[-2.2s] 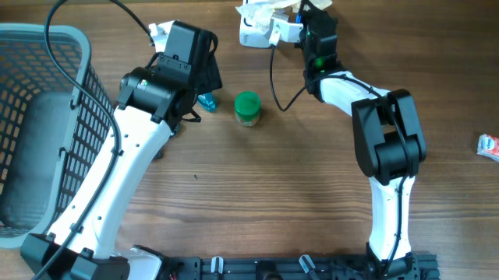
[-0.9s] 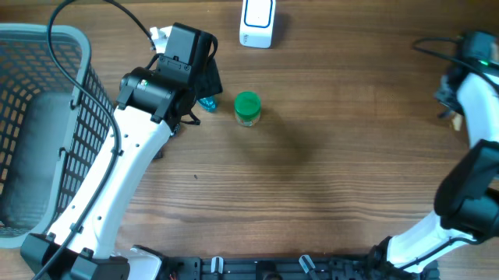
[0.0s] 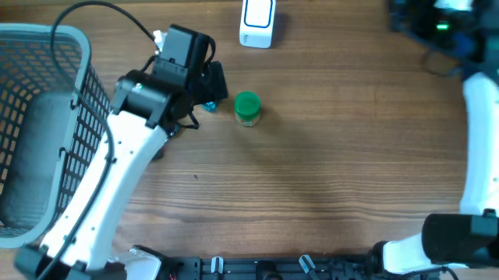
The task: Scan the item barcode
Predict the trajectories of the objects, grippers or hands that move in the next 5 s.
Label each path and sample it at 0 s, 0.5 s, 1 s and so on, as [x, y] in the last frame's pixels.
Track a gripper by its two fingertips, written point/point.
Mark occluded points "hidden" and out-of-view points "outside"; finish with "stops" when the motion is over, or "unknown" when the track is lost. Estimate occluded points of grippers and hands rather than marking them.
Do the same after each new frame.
small jar with green lid: [247, 108] [247, 108] [247, 108] [247, 108] [247, 108] [246, 108] [246, 108] [250, 103] [254, 86] [261, 78] [270, 69]
robot's left gripper: [171, 88]/[215, 78] [109, 86]/[163, 67] [87, 97]/[141, 74] [91, 105]/[145, 83] [91, 106]/[145, 84] [95, 103]/[149, 82] [95, 103]/[148, 83] [93, 103]/[147, 82] [92, 109]/[146, 89] [92, 111]/[146, 91] [94, 116]/[148, 97]
robot's right gripper: [378, 9]/[417, 19] [264, 77]/[302, 90] [242, 86]/[255, 123] [244, 88]/[248, 123] [250, 87]/[256, 121] [239, 96]/[246, 123] [236, 102]/[247, 123] [239, 94]/[253, 114] [243, 74]/[250, 100] [250, 53]/[255, 84] [258, 55]/[263, 88]

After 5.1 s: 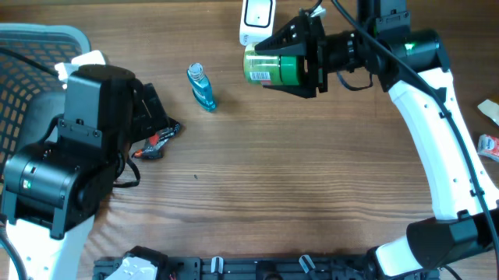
small jar with green lid: [272, 67] hidden hidden hidden hidden hidden hidden hidden [450, 102] [456, 135] [459, 140]
robot's left gripper: [94, 116]/[148, 97] [95, 118]/[149, 99] [93, 122]/[147, 103] [97, 120]/[150, 101] [100, 117]/[153, 101] [100, 117]/[153, 101] [99, 120]/[151, 104] [97, 122]/[150, 106] [114, 116]/[165, 100] [118, 115]/[169, 99] [107, 111]/[159, 92]
robot's right gripper: [256, 53]/[263, 83] outside/[296, 11] outside outside [252, 12]/[275, 2] [252, 11]/[274, 1] [252, 22]/[273, 11] [345, 27]/[372, 38] [464, 100]/[464, 126] [470, 127]/[461, 161] [487, 100]/[490, 143]

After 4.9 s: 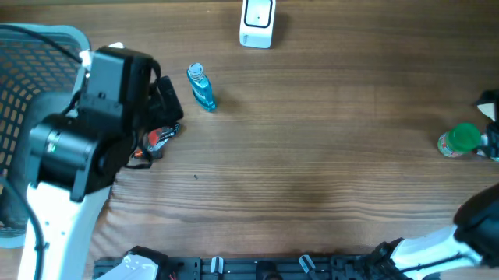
blue mouthwash bottle: [202, 89] [202, 89] [202, 89] [202, 89] [204, 89] [216, 92] [228, 95] [236, 97] stops
robot's left gripper: [114, 111]/[165, 93] [28, 134]/[84, 98] outside/[34, 114] outside/[34, 114] outside/[35, 119] outside/[36, 123] outside/[41, 123] outside/[46, 126] outside/[47, 129] stops
robot's right gripper: [483, 102]/[484, 143] [304, 59]/[339, 72] [197, 77]/[230, 58] [180, 89]/[209, 66] [181, 85]/[206, 66] [195, 75]/[208, 65] [223, 80]/[237, 74] [246, 87]/[261, 95] [238, 76]/[260, 86] [231, 82]/[259, 88] [224, 88]/[257, 88]

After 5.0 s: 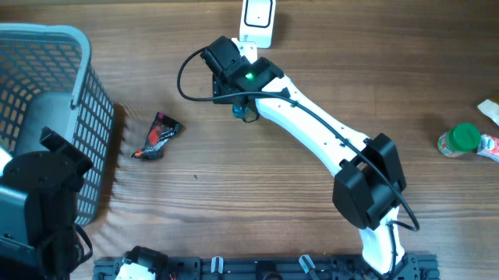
blue mouthwash bottle: [237, 97] [237, 97] [240, 98] [240, 98] [240, 98] [240, 98] [240, 96] [241, 96] [243, 96] [246, 85] [243, 79]
robot's left gripper: outside/[48, 133] outside/[51, 133] outside/[52, 134] outside/[55, 135] [3, 179]/[58, 135] [4, 179]/[59, 135] [4, 179]/[59, 135] [4, 179]/[59, 135] [5, 184]/[60, 140] [9, 184]/[64, 141] [10, 185]/[64, 141]
robot's right gripper: [224, 88]/[257, 88] [224, 89]/[257, 87] [218, 116]/[243, 86] [232, 81]/[253, 47] [230, 102]/[244, 70] [230, 101]/[244, 71] [231, 99]/[244, 74] [232, 94]/[249, 75] [234, 83]/[258, 82] [242, 66]/[260, 81] [240, 64]/[257, 79]

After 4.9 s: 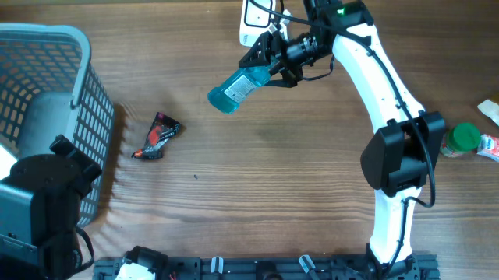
blue mouthwash bottle: [242, 85] [244, 55] [245, 26] [246, 3] [251, 4] [255, 5] [257, 6] [250, 7] [258, 9] hidden [382, 32]
robot's right gripper: [241, 65]/[258, 81] [238, 34]/[256, 34] [232, 17]/outside [249, 7]/outside [262, 4]/outside [261, 3]/outside [256, 15]/outside [249, 18]/outside [270, 7]/outside outside [374, 9]/[383, 30]

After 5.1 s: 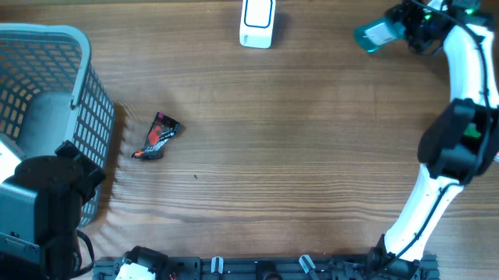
blue mouthwash bottle: [382, 32] [475, 59] [490, 86] [488, 92] stops
robot's left gripper: [17, 189]/[70, 146] [24, 177]/[77, 135] [25, 171]/[79, 130] [25, 172]/[79, 131] [11, 180]/[68, 138] [108, 123]/[157, 126] [161, 153]/[192, 172] [140, 134]/[167, 150] [143, 131]/[156, 138] [144, 133]/[156, 138] [150, 140]/[153, 142]
robot's right gripper: [386, 12]/[401, 31] [490, 32]/outside outside outside [282, 26]/[319, 31] [312, 45]/[344, 56] [328, 40]/[360, 51] [329, 37]/[358, 46] stops

